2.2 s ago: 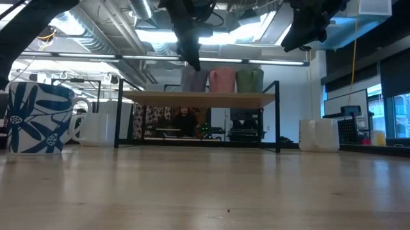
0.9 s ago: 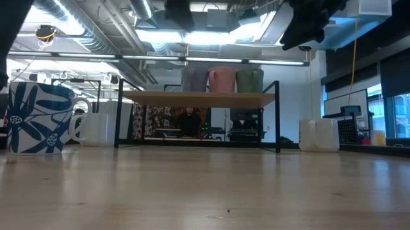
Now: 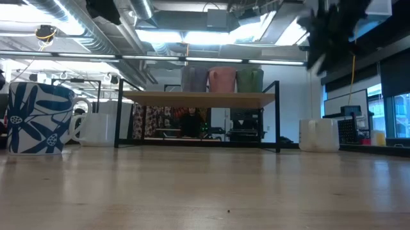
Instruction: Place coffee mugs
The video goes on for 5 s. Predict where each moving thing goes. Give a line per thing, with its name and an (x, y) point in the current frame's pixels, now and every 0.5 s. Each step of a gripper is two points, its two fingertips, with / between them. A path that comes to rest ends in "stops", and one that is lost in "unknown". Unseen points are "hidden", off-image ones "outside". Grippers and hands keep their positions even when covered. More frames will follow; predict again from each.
white mug with lettering: (319, 135) (319, 135) (318, 135) (318, 135) (315, 133) (323, 127) (319, 106) (281, 66) (254, 53) (253, 64) (253, 74)
robot's right gripper: (306, 71)/(314, 75) (306, 113)/(325, 120) (310, 131)/(325, 135) (318, 131)/(321, 132) (322, 130)/(324, 131) (337, 119)/(340, 120) (344, 90)/(346, 93) (302, 51)/(304, 54) (264, 43)/(266, 44) (259, 60)/(261, 61) (258, 67)/(260, 68)

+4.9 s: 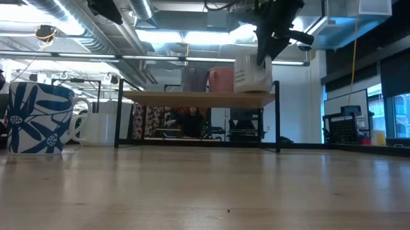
blue floral mug: (43, 118) (43, 118) (43, 118) (43, 118) (45, 117) (49, 113) (53, 109) (106, 40) (140, 22) (148, 25) (159, 30)
robot's left gripper: (122, 24)/(121, 20) (122, 24)/(121, 20) (122, 24)/(120, 20) (107, 27)/(104, 19) (68, 85)/(64, 82) (62, 104)/(56, 102) (61, 109)/(60, 108) (119, 34)/(118, 33) (146, 25)/(145, 24) (155, 24)/(154, 23) (156, 26)/(153, 22)
robot's right gripper: (259, 65)/(261, 66) (257, 69)/(261, 70) (252, 62)/(263, 64) (243, 15)/(255, 24) (230, 31)/(241, 44) (229, 32)/(240, 44) (229, 33)/(240, 44) outside outside/(175, 0) outside/(170, 8) (175, 19)/(176, 21)

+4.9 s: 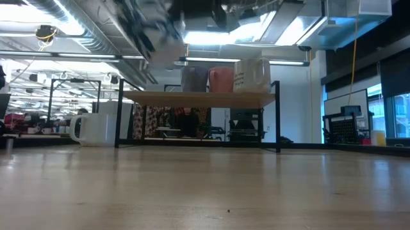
blue floral mug: (152, 29) (187, 33) (202, 47) (215, 63) (216, 70) (214, 73) stops
robot's left gripper: (158, 27)/(155, 24) (138, 5)/outside outside outside outside outside outside outside (173, 19)/(171, 13) (192, 61)/(192, 61) (190, 66)/(190, 66)
robot's right gripper: (170, 10)/(171, 13) (200, 15)/(202, 17) (221, 29)/(224, 30) (220, 49)/(223, 50) (220, 59)/(222, 59) (215, 64)/(222, 65) (207, 64)/(223, 68) (207, 35)/(223, 44) (222, 5)/(234, 16) (238, 11)/(249, 19) (237, 10)/(249, 19)

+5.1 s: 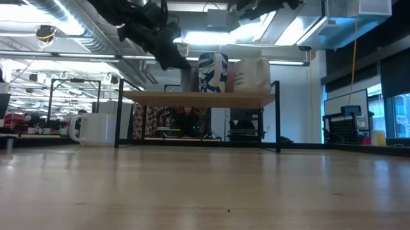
plain white mug: (95, 130) (95, 130) (95, 130) (95, 130) (95, 130) (95, 130) (95, 130) (95, 130) (94, 127) (100, 102) (117, 73)
robot's left gripper: (190, 69)/(190, 68) (190, 72)/(190, 72) (188, 74)/(188, 74) (157, 44)/(157, 44) (98, 70)/(104, 69) (80, 102)/(87, 102) (75, 115)/(83, 116) (76, 121)/(82, 122) (78, 121)/(81, 121) (82, 92)/(85, 93) (101, 50)/(104, 50)
robot's right gripper: (238, 10)/(249, 19) (238, 11)/(250, 19) (238, 11)/(250, 19) (237, 10)/(248, 19) (239, 13)/(248, 19) (249, 28)/(255, 32) stops

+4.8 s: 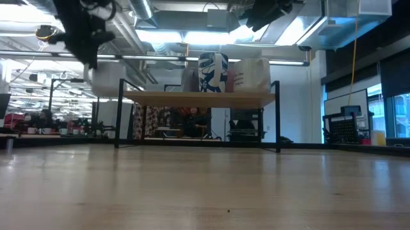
plain white mug: (106, 79) (133, 64) (157, 55) (167, 67) (175, 73) stops
robot's left gripper: (92, 69)/(95, 69) (113, 38)/(116, 38) (140, 43)/(143, 42) (151, 54)/(155, 54) (161, 62)/(165, 62) (162, 61)/(170, 60) (168, 60)/(175, 58) (167, 32)/(173, 30) outside (123, 14)/(123, 13) (115, 31)/(115, 30)
robot's right gripper: (247, 28)/(253, 31) (246, 27)/(253, 30) (247, 28)/(253, 30) (247, 27)/(254, 29) (244, 25)/(252, 27) (244, 25)/(252, 27) (244, 25)/(252, 27) (243, 24)/(251, 27) outside outside (302, 11)/(299, 17)

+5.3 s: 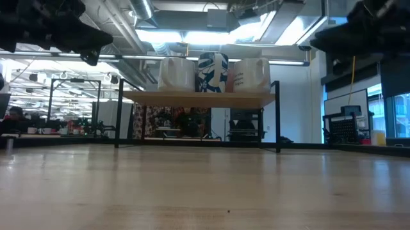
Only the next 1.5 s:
robot's left gripper: (112, 40)/(112, 39) (107, 49)/(106, 48) (104, 53)/(103, 52) (107, 58)/(106, 57)
robot's right gripper: (315, 35)/(311, 40) (323, 55)/(320, 60) (325, 59)/(322, 63) (325, 58)/(322, 63)

